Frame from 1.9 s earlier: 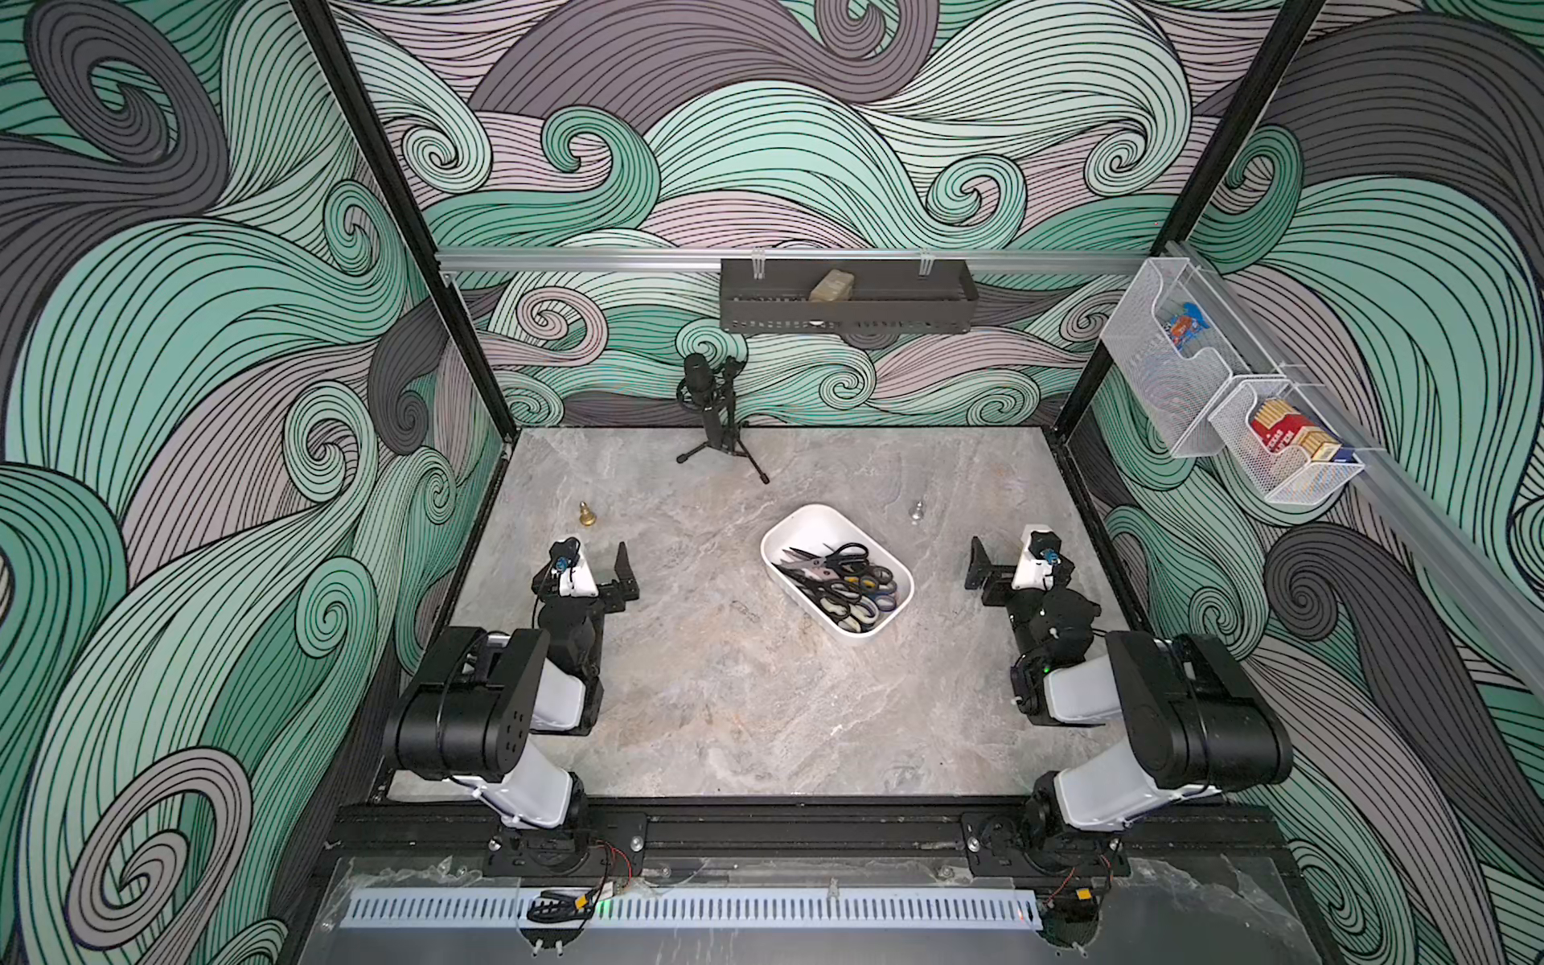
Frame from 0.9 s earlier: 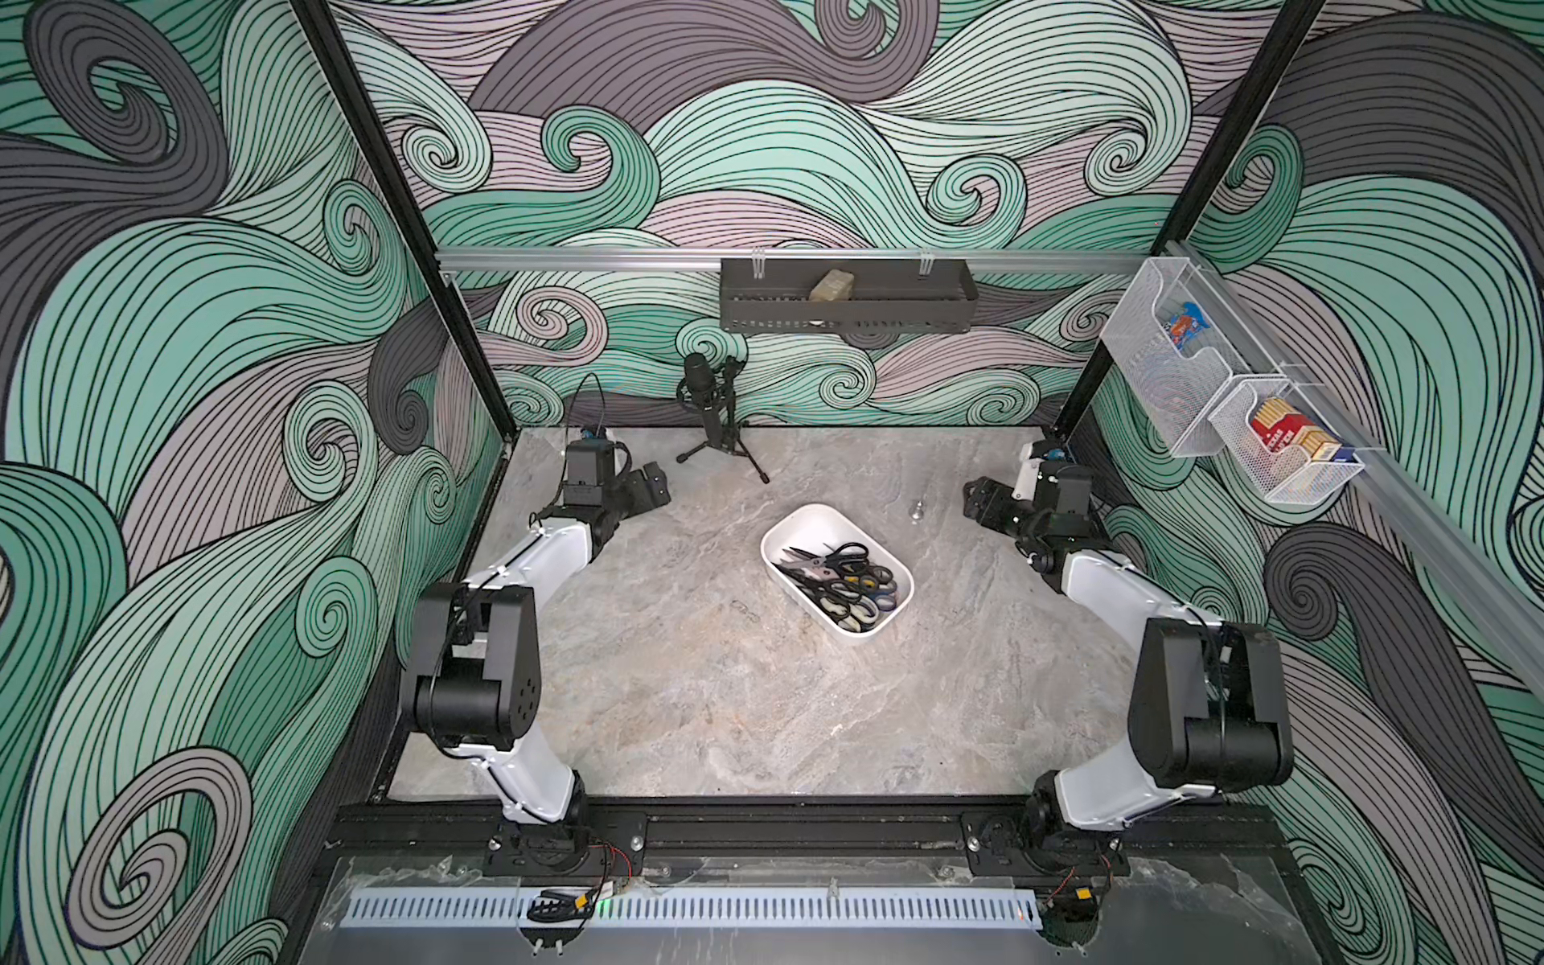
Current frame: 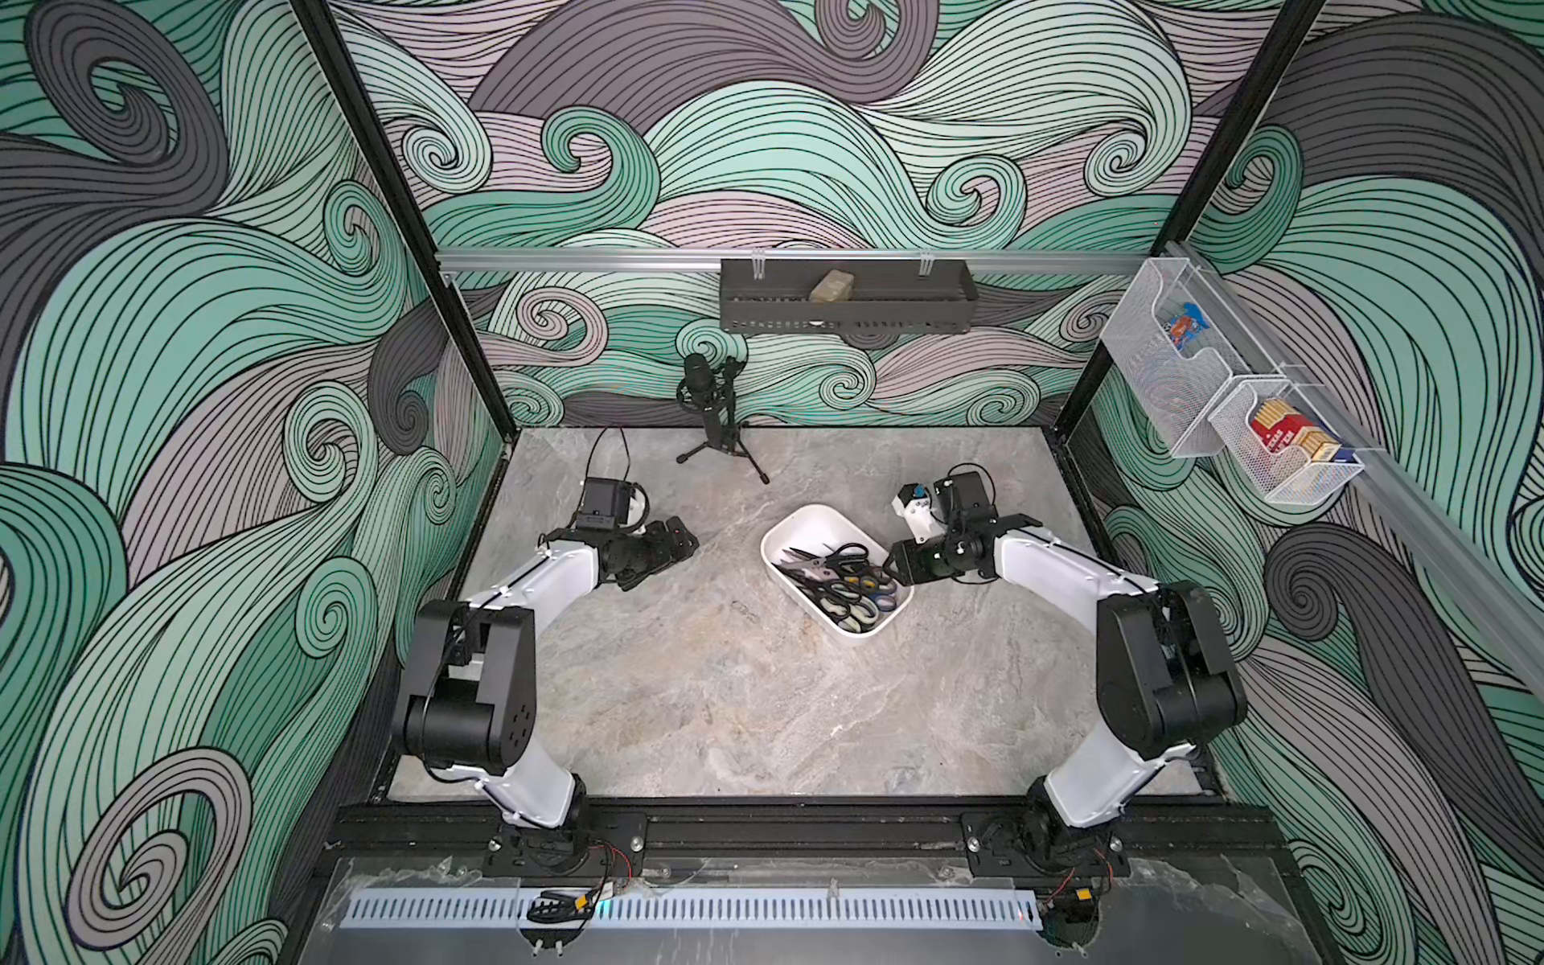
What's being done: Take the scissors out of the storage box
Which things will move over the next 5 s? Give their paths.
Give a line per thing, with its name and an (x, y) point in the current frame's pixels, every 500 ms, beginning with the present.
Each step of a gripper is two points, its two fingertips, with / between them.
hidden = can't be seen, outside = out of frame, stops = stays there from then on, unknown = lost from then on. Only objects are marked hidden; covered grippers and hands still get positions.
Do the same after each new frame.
white storage box: (837, 569) (813, 573) (764, 571) (730, 567) (717, 564) stops
all-black scissors: (827, 589) (800, 592) (748, 591) (713, 586) (700, 583) stops
large black-handled steel scissors: (835, 560) (816, 561) (773, 559) (742, 556) (727, 553) stops
small black scissors: (847, 579) (826, 582) (779, 581) (745, 578) (733, 575) stops
robot's left gripper: (656, 567)/(697, 544) (650, 575)/(692, 551) (637, 564)/(676, 535) (638, 578)/(678, 549) (668, 534)/(697, 520) (710, 568)/(729, 560) (711, 568)/(726, 562) (717, 565)/(727, 561) (715, 570)/(728, 566) (713, 568)/(726, 564) (701, 570)/(715, 567)
robot's right gripper: (885, 569)/(906, 565) (881, 578)/(885, 577) (813, 585)/(818, 584) (754, 578)/(773, 576) (774, 565)/(800, 564) (829, 553)/(854, 554) (839, 556)/(864, 556) stops

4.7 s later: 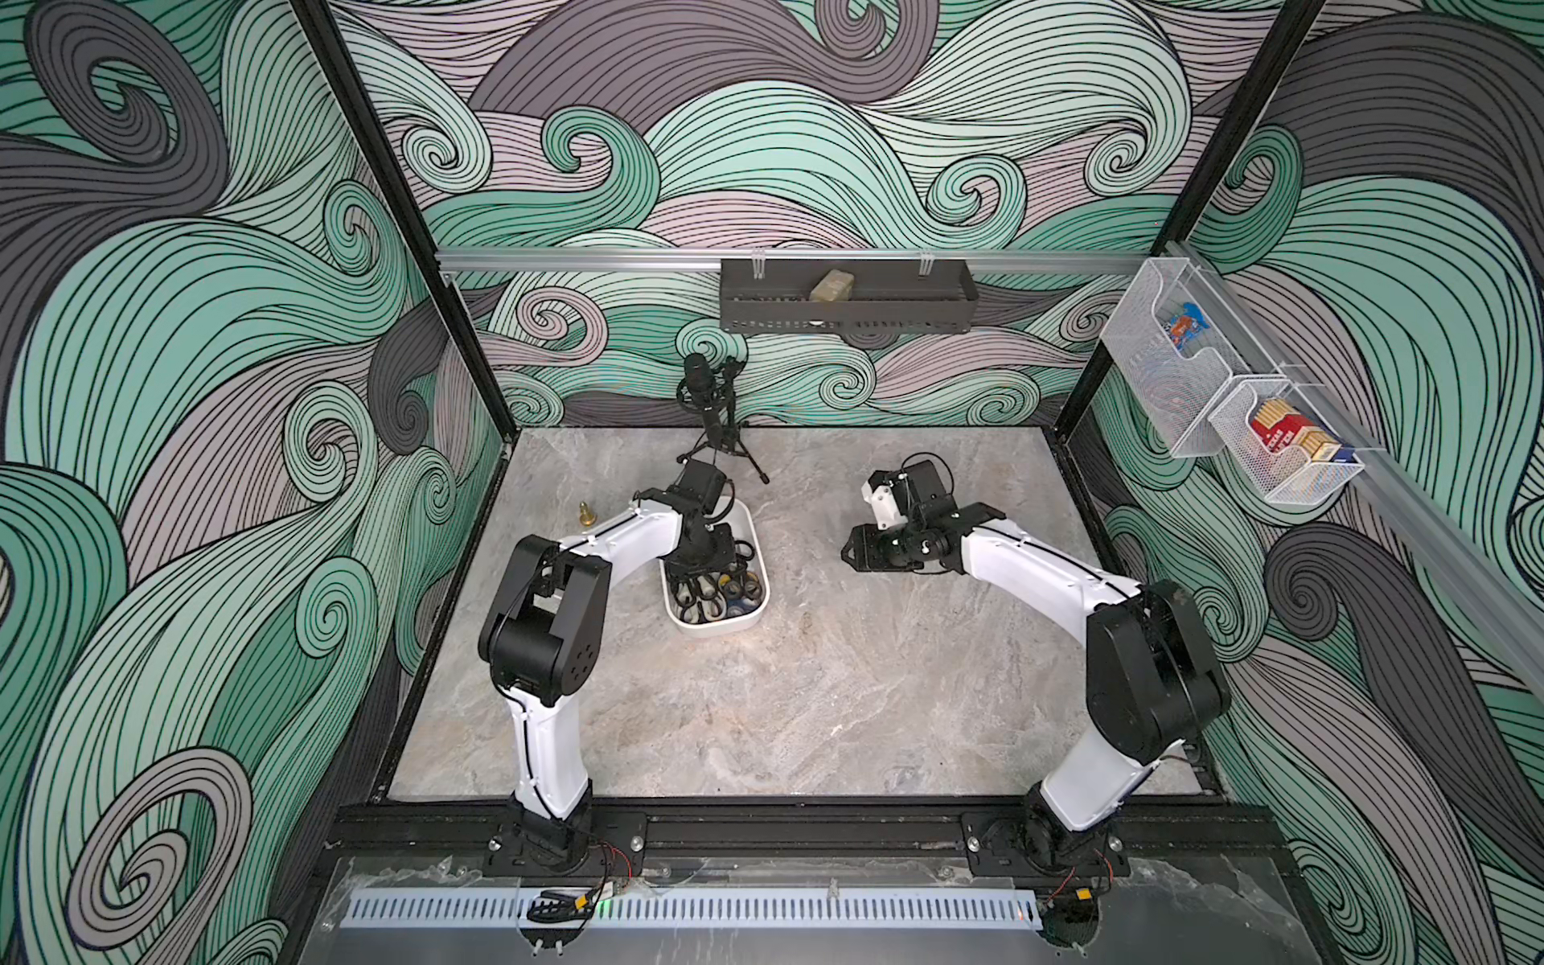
all-black scissors: (695, 581) (695, 581) (695, 581) (697, 579) (700, 579) (700, 578) (706, 564) (726, 526) (793, 489) (852, 511) (876, 532)
robot's left gripper: (710, 567)/(723, 564) (688, 572)/(705, 569) (678, 587)/(695, 583) (683, 592)/(701, 588) (689, 594)/(703, 590) (690, 593)/(701, 590) (689, 586)/(701, 583) (711, 550)/(722, 547) (795, 505)/(805, 503) (871, 526)/(882, 524) (869, 549)/(879, 548)
robot's right gripper: (843, 555)/(868, 556) (842, 557)/(867, 557) (841, 562)/(866, 563) (841, 566)/(866, 566) (841, 574)/(866, 573) (838, 576)/(863, 575) (813, 562)/(834, 559) (803, 549)/(823, 546) (888, 535)/(913, 542) (940, 546)/(964, 559) (944, 546)/(968, 559)

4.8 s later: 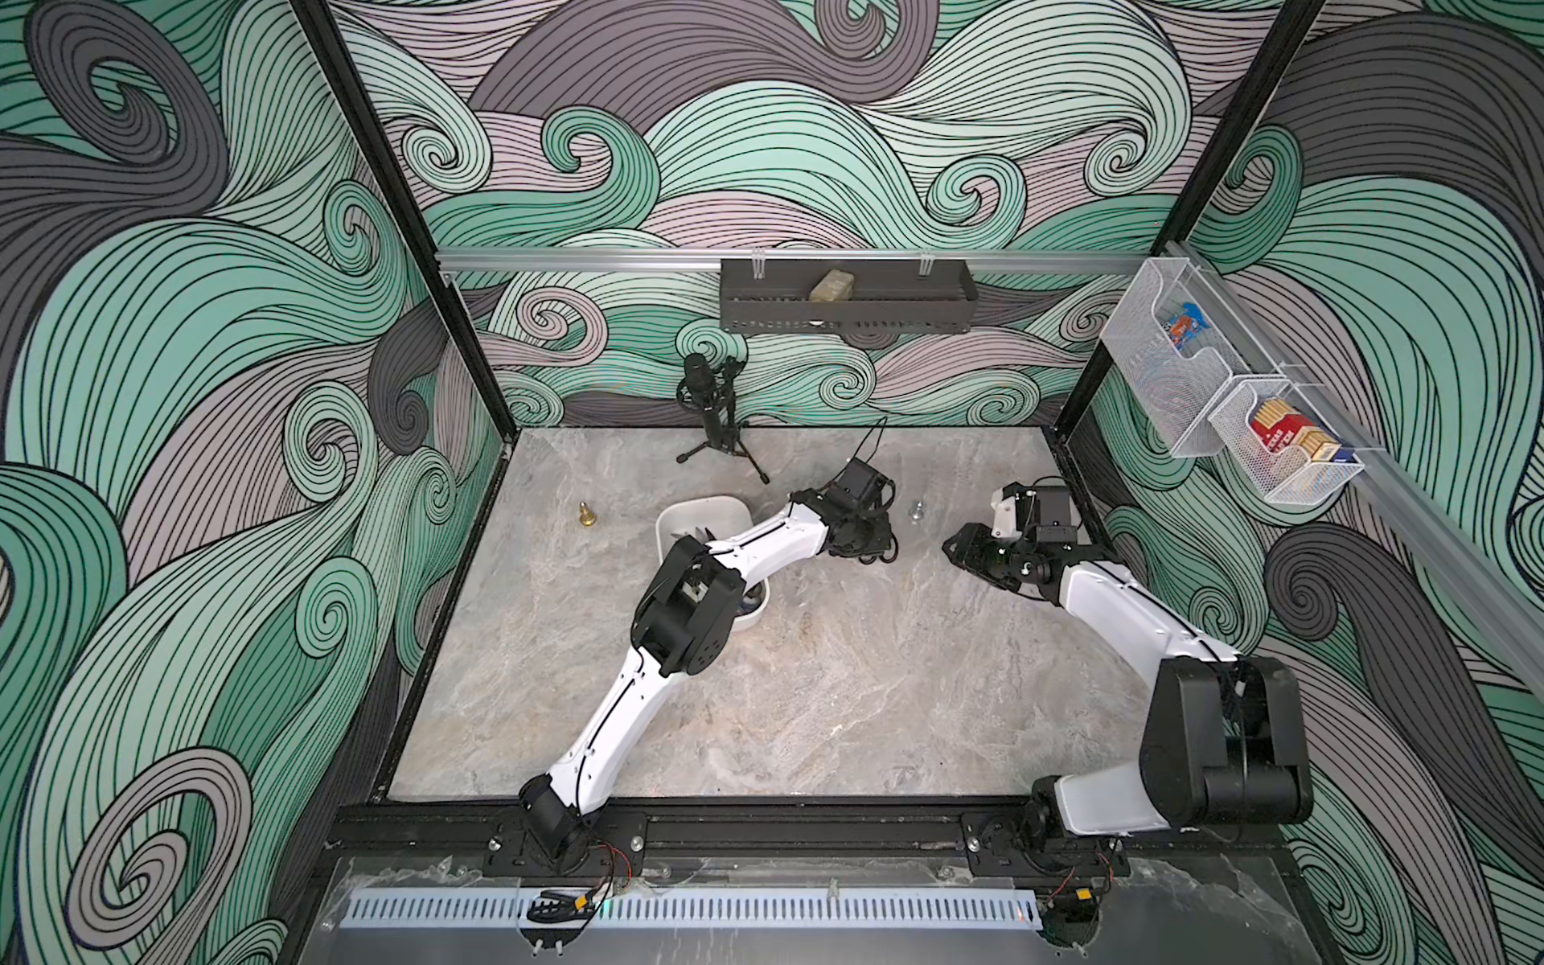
robot's left gripper: (874, 543)/(885, 541) (872, 549)/(882, 547) (872, 545)/(891, 541) (810, 496)/(830, 491) (698, 580)/(715, 572) (710, 576)/(723, 567) (722, 567)/(733, 556) (724, 564)/(734, 553) stops
robot's right gripper: (944, 546)/(968, 559) (943, 546)/(967, 559) (937, 546)/(960, 559) (883, 531)/(907, 537) (854, 544)/(877, 549) stops

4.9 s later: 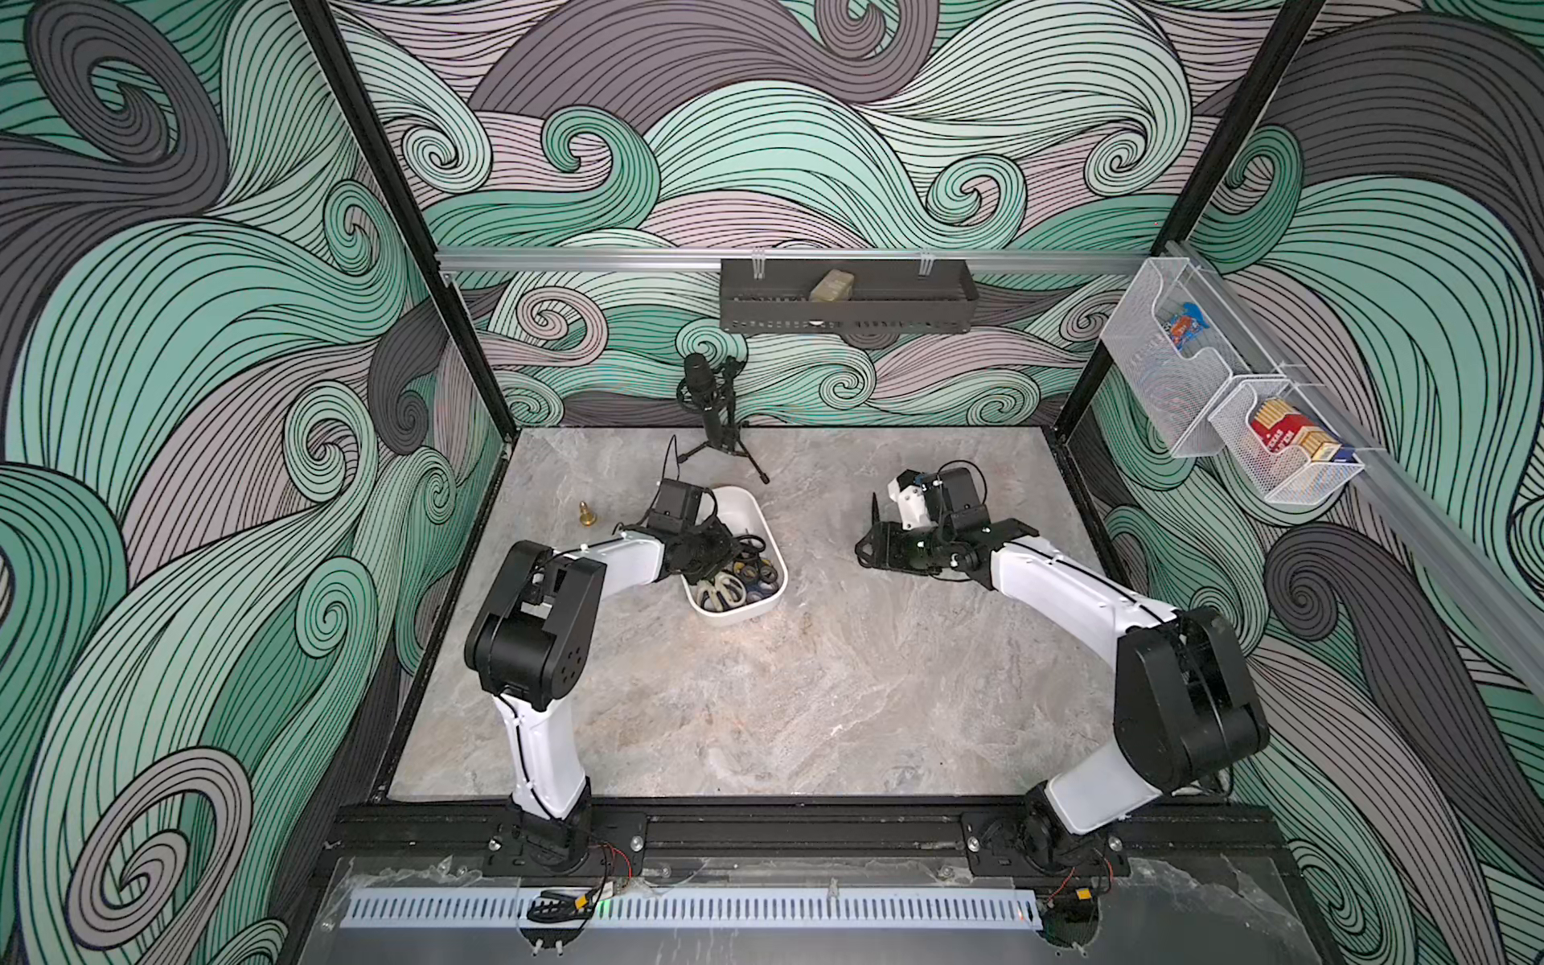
large black-handled steel scissors: (733, 543) (733, 543) (731, 541) (748, 538) (763, 547) (770, 550) (770, 550) (803, 540) (825, 535) (825, 543) (825, 548)
robot's left gripper: (731, 558)/(740, 549) (732, 555)/(735, 552) (723, 550)/(726, 548) (739, 553)/(742, 552) (753, 567)/(756, 565) (758, 568)/(761, 567) (754, 569)/(768, 564) (716, 557)/(735, 544) (678, 550)/(700, 536) stops
robot's right gripper: (856, 550)/(881, 554) (856, 550)/(881, 554) (828, 546)/(848, 546) (791, 566)/(807, 565) (783, 559)/(798, 559) (783, 561)/(790, 561) (785, 560)/(788, 561) (814, 550)/(818, 551) (840, 545)/(845, 546) stops

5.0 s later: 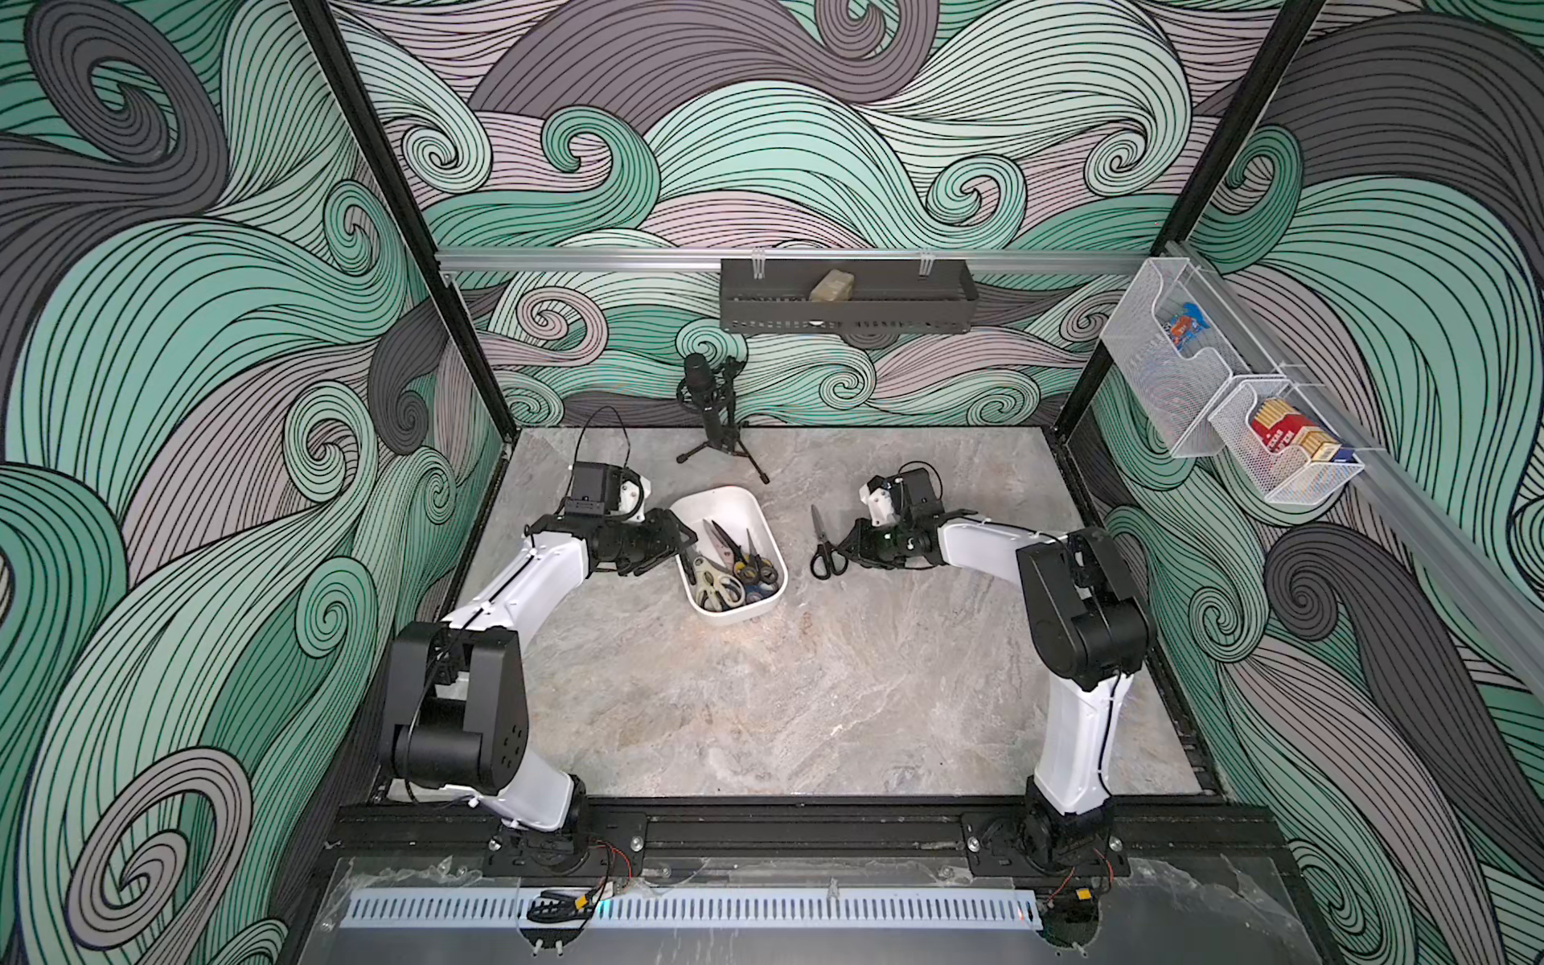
white storage box: (729, 552) (729, 552) (729, 552) (719, 556) (683, 575) (671, 581) stops
small black scissors: (743, 560) (743, 560) (743, 560) (734, 561) (699, 578) (688, 584) stops
robot's left gripper: (673, 552)/(696, 538) (673, 551)/(696, 537) (655, 562)/(676, 545) (650, 560)/(671, 543) (648, 566)/(670, 550) (664, 594)/(686, 582) (670, 608)/(693, 600) (675, 604)/(694, 599) stops
robot's right gripper: (839, 549)/(847, 551) (833, 548)/(850, 552) (782, 554)/(803, 554) (760, 564)/(770, 564) (724, 573)/(729, 572) (714, 562)/(732, 560) (791, 537)/(811, 539) (817, 541)/(837, 544) (832, 546)/(851, 550) stops

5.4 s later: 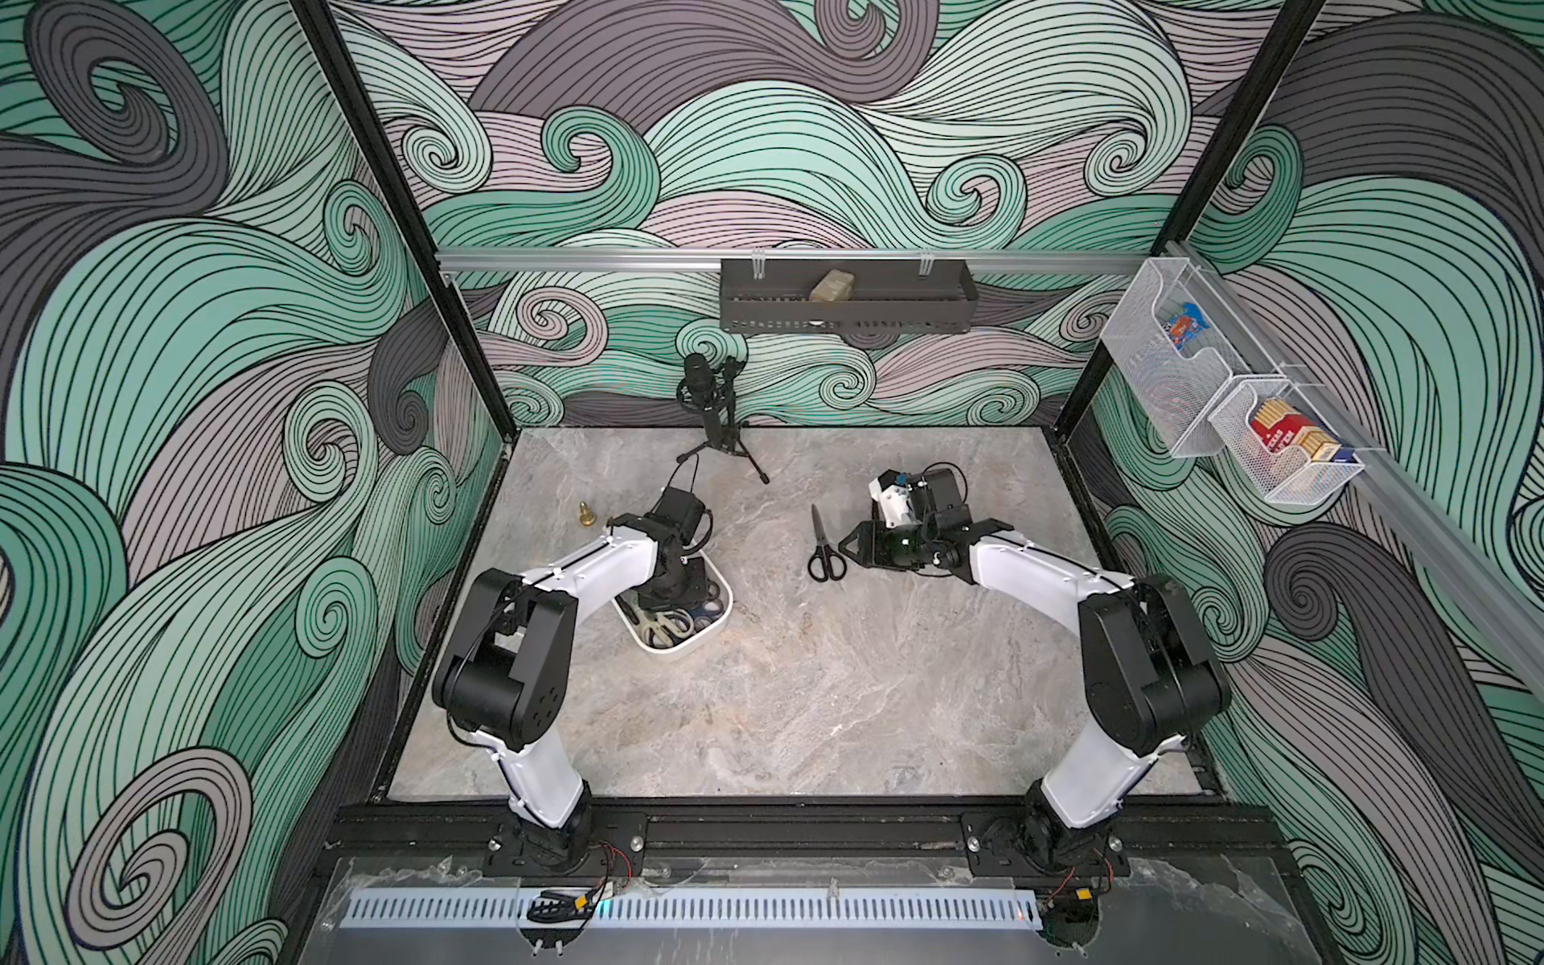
small black scissors: (688, 584) (682, 573) (705, 547) (764, 534) (780, 558) stops
robot's left gripper: (683, 603)/(688, 602) (666, 588)/(670, 587) (685, 557)/(690, 556) (769, 548)/(774, 548) (767, 580)/(771, 581) (767, 579)/(771, 580) (766, 571)/(778, 574) (773, 538)/(787, 540) (673, 572)/(690, 568) (660, 616)/(676, 609) (668, 606)/(683, 598)
robot's right gripper: (840, 547)/(859, 551) (840, 546)/(858, 550) (840, 542)/(859, 545) (873, 541)/(892, 548) (891, 551)/(909, 558) (890, 552)/(909, 559) (889, 553)/(908, 561) (887, 550)/(905, 558) (842, 547)/(859, 551) (827, 554)/(845, 556) (827, 555)/(845, 557)

